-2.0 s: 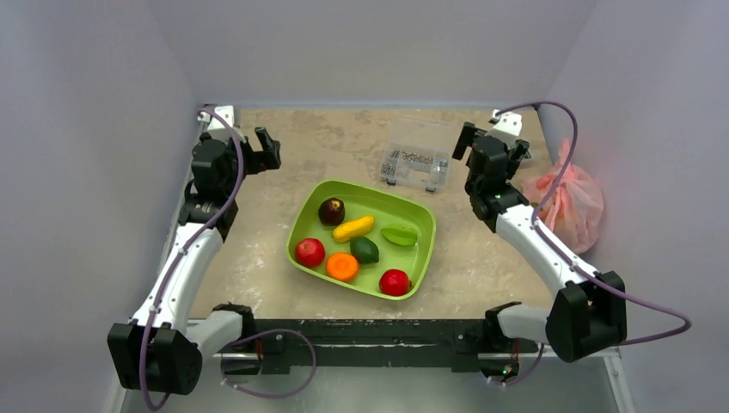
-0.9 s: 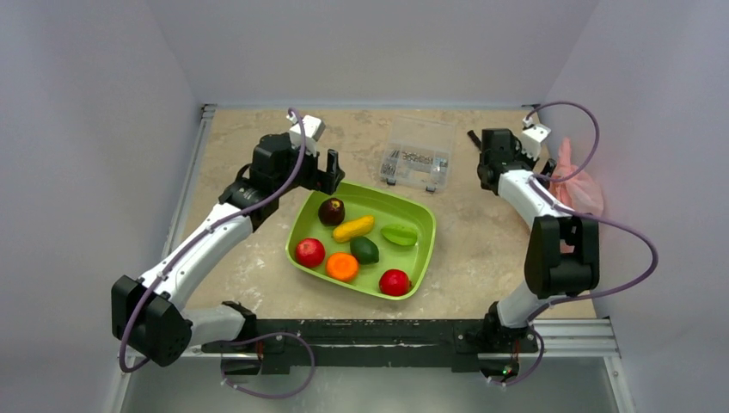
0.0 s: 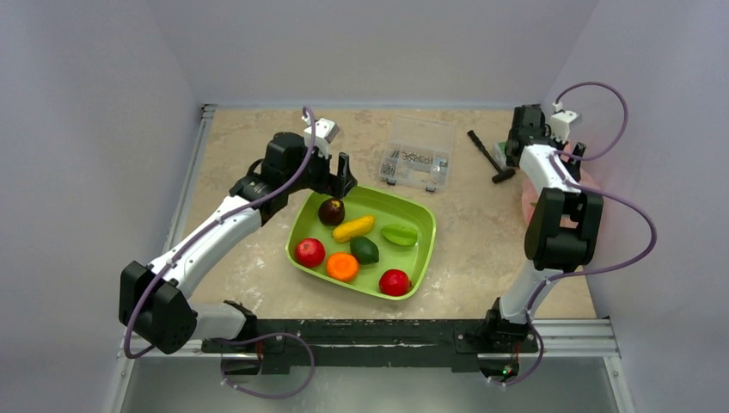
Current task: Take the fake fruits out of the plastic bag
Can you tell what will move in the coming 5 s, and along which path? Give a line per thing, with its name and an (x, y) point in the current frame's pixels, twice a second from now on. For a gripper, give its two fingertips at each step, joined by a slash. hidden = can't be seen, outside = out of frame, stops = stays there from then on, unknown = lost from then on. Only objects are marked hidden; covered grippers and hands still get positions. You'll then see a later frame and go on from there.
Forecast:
pink plastic bag: (562, 205) (558, 205) (554, 208) (507, 210) (478, 221) (470, 226) stops
robot's left gripper: (331, 171)/(356, 182) (343, 179)/(366, 191) (342, 179)/(365, 191) (341, 177)/(364, 190) (342, 182)/(365, 196) (360, 196)/(382, 216) (412, 202)/(435, 222) (445, 205)/(463, 219) (453, 215)/(459, 219) (456, 225)/(456, 225) (454, 228)/(454, 228)
robot's right gripper: (554, 163)/(579, 177) (547, 170)/(568, 185) (553, 188)/(553, 188) (506, 188)/(506, 188) (472, 202)/(472, 202) (464, 217)/(464, 217) (449, 205)/(478, 214) (474, 204)/(498, 221) (475, 222)/(488, 234) (466, 214)/(485, 228) (481, 220)/(481, 220)

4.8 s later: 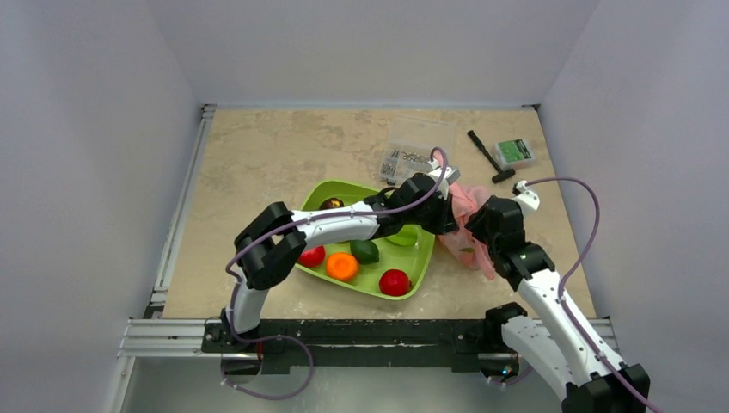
pink plastic bag: (472, 227) (470, 228) (472, 230) (474, 230) (474, 230) (473, 233) (472, 234) (471, 232) (479, 231) (484, 236) (485, 236)
robot's left gripper: (458, 228)/(458, 228) (440, 233)/(440, 233) (444, 209)/(460, 221) (460, 211)/(470, 219) (450, 210)/(450, 210) (459, 213)/(459, 213) (459, 215)/(459, 215) (457, 216)/(457, 216) (445, 222)/(445, 222) (441, 227)/(450, 232) (448, 196)/(462, 207)
robot's right gripper: (473, 217)/(480, 222) (509, 215)/(509, 215) (507, 212)/(507, 212) (508, 212)/(508, 212) (526, 202)/(526, 202) (470, 205)/(494, 217) (467, 204)/(488, 221) (479, 210)/(481, 213) (509, 208)/(509, 208) (532, 212)/(532, 212) (530, 212)/(530, 212)

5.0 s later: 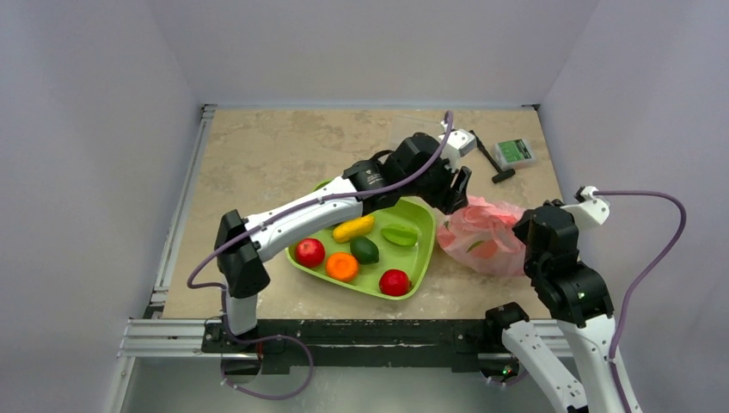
pink plastic bag: (485, 236) (484, 236) (471, 227) (477, 231) (480, 233) (480, 233) (480, 233) (481, 236) (479, 236) (479, 233) (478, 228)
robot's left gripper: (452, 192)/(467, 203) (467, 203)/(469, 205) (427, 193)/(427, 193) (437, 199)/(437, 199) (434, 200)/(434, 200) (432, 199)/(432, 199) (432, 201)/(432, 201) (418, 206)/(431, 210) (430, 156)/(461, 172) (459, 181)/(459, 181) (489, 110)/(489, 110)
robot's right gripper: (528, 212)/(528, 212) (525, 211)/(525, 211) (524, 216)/(524, 216) (513, 202)/(530, 212) (480, 202)/(509, 209) (476, 205)/(506, 212) (501, 204)/(505, 205) (524, 189)/(524, 189) (516, 191)/(516, 191) (523, 184)/(523, 184) (566, 149)/(566, 149)

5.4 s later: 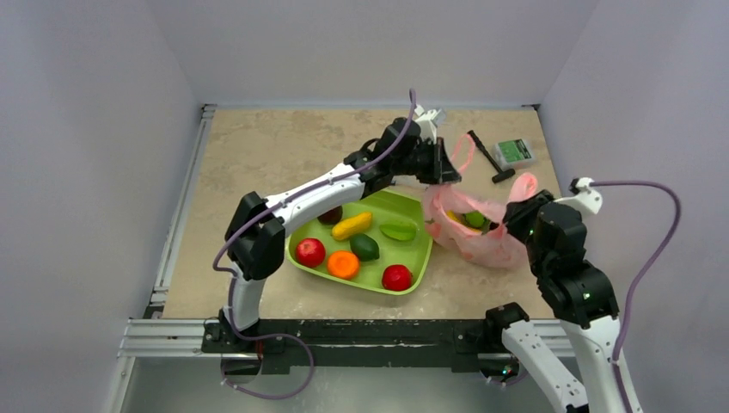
pink plastic bag: (477, 224) (466, 231) (466, 233) (469, 232) (472, 231) (473, 231) (468, 232) (475, 226) (497, 231) (497, 236) (485, 237)
robot's left gripper: (461, 177)/(461, 177) (432, 183)/(442, 185) (385, 203)/(399, 206) (424, 246)/(433, 244) (444, 237)/(455, 233) (447, 235)/(458, 231) (436, 244)/(450, 239) (462, 227)/(463, 226) (528, 178)/(528, 178) (464, 214)/(464, 214) (460, 200)/(460, 200)
robot's right gripper: (510, 204)/(514, 207) (473, 234)/(481, 239) (464, 218)/(489, 227) (457, 213)/(484, 221) (447, 223)/(474, 227) (461, 227)/(487, 235) (476, 236)/(476, 236) (489, 229)/(489, 229) (536, 208)/(536, 208) (457, 244)/(457, 244) (430, 273)/(436, 271)

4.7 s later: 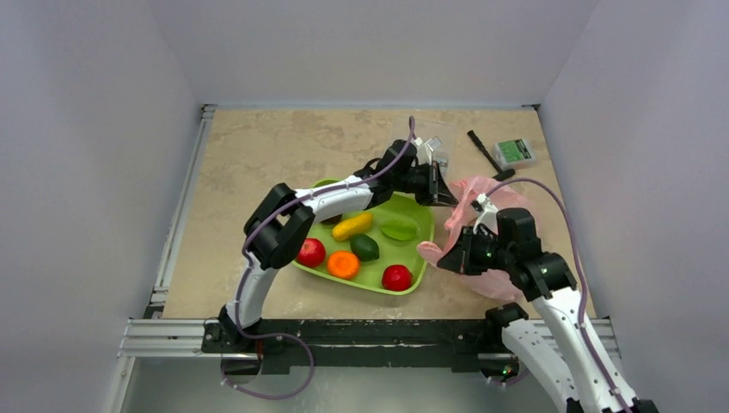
pink plastic bag: (486, 238) (484, 236) (482, 234) (481, 236) (476, 227) (479, 219) (478, 219) (479, 219) (483, 219) (479, 222) (471, 228)
robot's left gripper: (459, 204)/(459, 204) (457, 201)/(457, 201) (456, 199)/(456, 199) (456, 200)/(456, 200) (435, 203)/(435, 203) (414, 210)/(422, 210) (421, 240)/(432, 252) (427, 216)/(453, 219) (457, 204)/(459, 204) (465, 235)/(465, 235) (460, 251)/(460, 251)
robot's right gripper: (439, 264)/(439, 264) (440, 258)/(453, 247) (501, 219)/(530, 236) (468, 235)/(493, 242) (524, 204)/(524, 204) (540, 176)/(540, 176) (523, 177)/(523, 177) (522, 177)/(522, 177) (514, 182)/(518, 183) (481, 224)/(516, 243) (479, 250)/(513, 267)

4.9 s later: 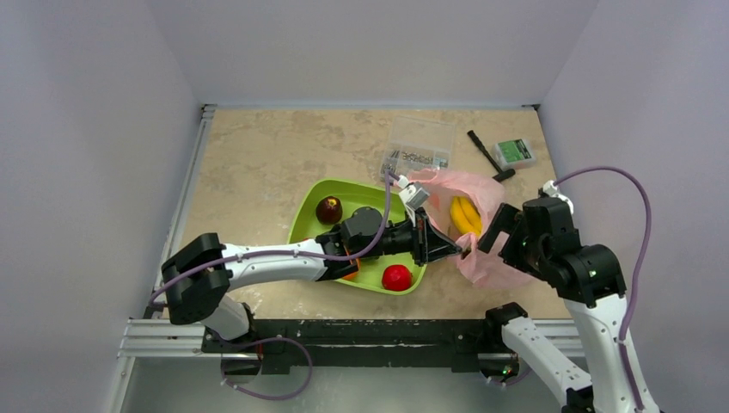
pink plastic bag: (473, 227) (463, 234) stops
dark purple fake fruit: hidden (473, 259) (473, 263) (471, 262) (470, 262) (470, 262) hidden hidden hidden (473, 250) (454, 249)
robot's left gripper: (461, 249)/(461, 249) (458, 285)/(458, 285) (449, 326)/(449, 326) (430, 308)/(439, 330) (422, 257)/(430, 268) (470, 245)/(477, 249) (469, 252)/(484, 261) (458, 254)/(480, 268) (462, 252)/(481, 265) (461, 238)/(481, 252) (450, 231)/(466, 247)
robot's right gripper: (481, 242)/(516, 259) (492, 253)/(492, 253) (507, 243)/(507, 243) (501, 244)/(501, 244) (498, 242)/(498, 242) stops

